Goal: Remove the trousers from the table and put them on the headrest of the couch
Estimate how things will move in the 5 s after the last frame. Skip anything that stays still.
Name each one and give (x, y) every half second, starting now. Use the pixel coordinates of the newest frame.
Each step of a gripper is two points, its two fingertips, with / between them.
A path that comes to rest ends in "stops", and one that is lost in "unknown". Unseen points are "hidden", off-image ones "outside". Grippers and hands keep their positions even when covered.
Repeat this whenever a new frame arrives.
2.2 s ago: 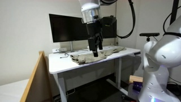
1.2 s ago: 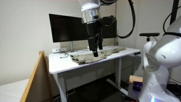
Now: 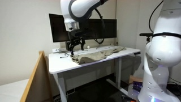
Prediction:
gripper: (82, 50)/(73, 55) (76, 48)/(66, 52) (75, 47)/(65, 50) (78, 48)/(69, 51) (80, 53)/(72, 56) (82, 55)/(75, 59) (83, 57)/(76, 61) (85, 56)/(79, 60) (85, 57)/(80, 61) (84, 60)/(82, 62) (83, 59)/(82, 60)

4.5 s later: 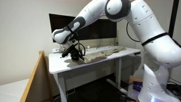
khaki trousers: (96, 56) (96, 56) (91, 56) (82, 56) (74, 55) (58, 53) (44, 52) (35, 53) (32, 55) (31, 59) (33, 64)
gripper: (84, 60)/(82, 61) (83, 59)/(82, 60) (77, 54)/(76, 55) (69, 50)/(68, 50) (64, 44)/(62, 44) (47, 34)/(45, 34) (31, 29)/(27, 29) (20, 27)/(16, 27) (14, 27)/(9, 27) (9, 34)/(4, 35) (19, 41)/(15, 42)

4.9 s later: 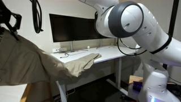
khaki trousers: (33, 64) (35, 66) (36, 65) (33, 64) (27, 58) (27, 66) (26, 72) (26, 77) (38, 79) (42, 90) (31, 92)
gripper: (17, 39)/(13, 40) (22, 43)/(18, 44) (25, 43)/(21, 44) (17, 40)/(13, 41) outside outside outside outside outside outside outside

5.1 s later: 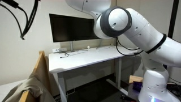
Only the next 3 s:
gripper: outside (12, 30)/outside (27, 18)/outside (37, 3)/outside outside outside outside

